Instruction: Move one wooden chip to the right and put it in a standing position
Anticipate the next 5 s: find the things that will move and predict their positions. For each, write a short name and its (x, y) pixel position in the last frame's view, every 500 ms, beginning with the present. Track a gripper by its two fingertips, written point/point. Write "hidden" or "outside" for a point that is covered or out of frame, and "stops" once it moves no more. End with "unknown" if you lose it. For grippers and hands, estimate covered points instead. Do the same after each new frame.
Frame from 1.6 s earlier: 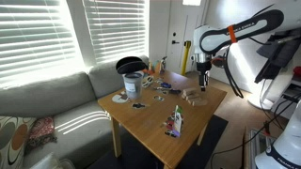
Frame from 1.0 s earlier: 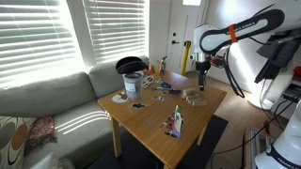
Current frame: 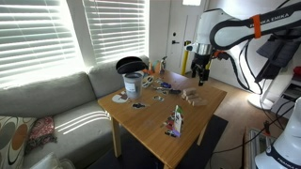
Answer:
light wooden block: (190, 91) (190, 91) (190, 91) (190, 91) (190, 91) (189, 91) (189, 91) (190, 84) (191, 77) (199, 72) (210, 72)
gripper: (194, 77)/(200, 85) (191, 80)/(199, 88) (185, 85)/(192, 92) (184, 88)/(189, 93) (184, 89)/(188, 93) (184, 89)/(188, 93) (185, 91)/(188, 94) (183, 86)/(186, 89) (185, 75)/(188, 77) (194, 68)/(199, 70) (211, 69)/(218, 70)

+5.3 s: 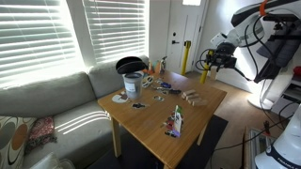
light wooden block: (213, 73) (205, 76) (203, 79) (210, 75) (214, 76) (215, 77) (219, 81) (219, 82) (217, 81) (214, 81) (211, 81)
gripper: (211, 70)/(217, 72) (203, 73)/(209, 75) (202, 76)/(207, 78) (209, 71)/(214, 73) (212, 72)/(217, 74) (214, 75)/(218, 76) (218, 80)/(223, 81) (218, 79)/(222, 81) (216, 78)/(220, 79) (214, 76)/(218, 77) (211, 74)/(214, 76)

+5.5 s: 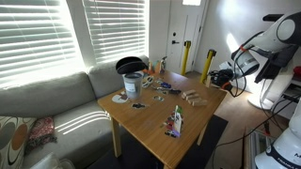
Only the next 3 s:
gripper: (208, 78)/(212, 79) (207, 80)/(211, 81) (208, 79)/(211, 80) (207, 79)/(211, 81) (205, 78)/(213, 82) (205, 75)/(217, 80) (208, 70)/(221, 76)

